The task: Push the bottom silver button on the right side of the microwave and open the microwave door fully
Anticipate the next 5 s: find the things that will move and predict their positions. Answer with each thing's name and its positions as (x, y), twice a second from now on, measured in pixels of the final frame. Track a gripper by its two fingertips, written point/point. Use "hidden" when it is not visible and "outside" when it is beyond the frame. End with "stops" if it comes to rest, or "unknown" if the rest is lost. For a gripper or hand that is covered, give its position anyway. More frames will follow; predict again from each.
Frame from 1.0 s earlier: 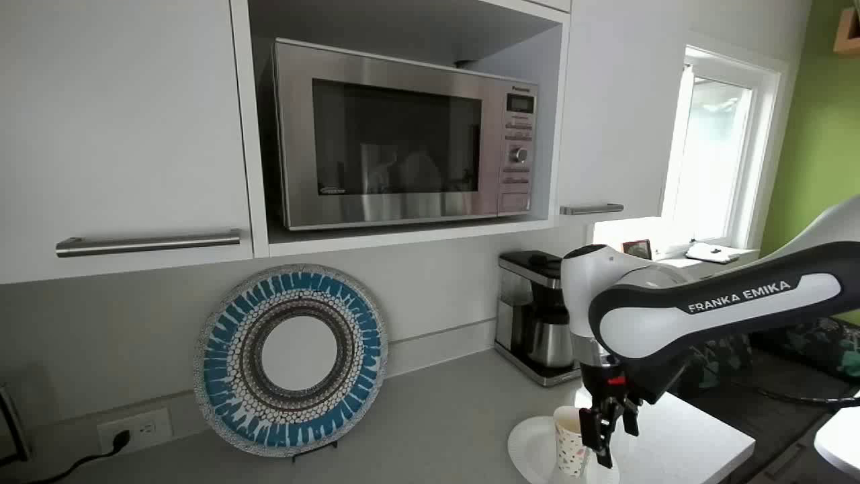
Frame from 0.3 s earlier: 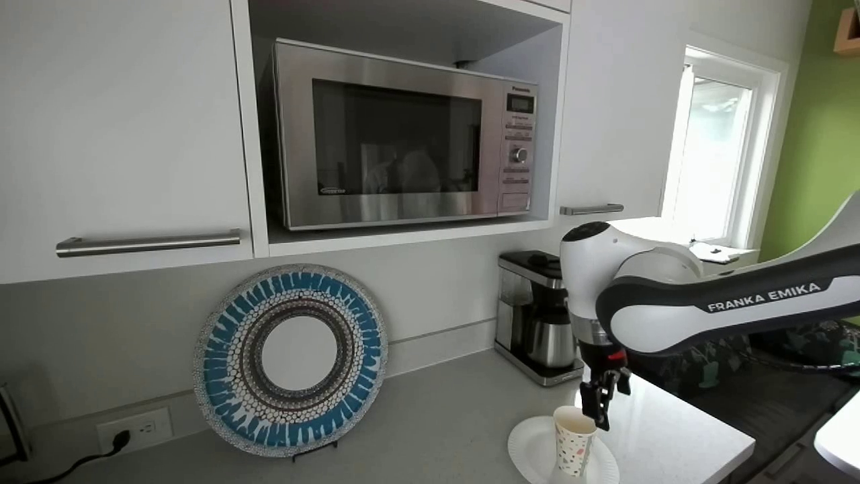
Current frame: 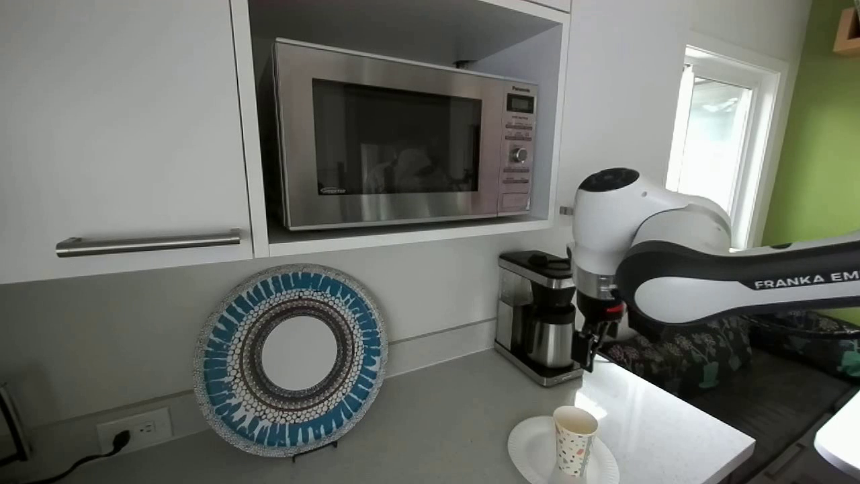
gripper: (610, 337)/(589, 369) (614, 297)/(577, 317) (620, 286)/(578, 300) (597, 250)/(554, 248) (577, 219)/(547, 206) (554, 208)/(546, 203) (536, 209)/(536, 209) (532, 211)/(532, 210) (534, 204)/(534, 203) (532, 200)/(532, 200) (523, 206)/(523, 205)

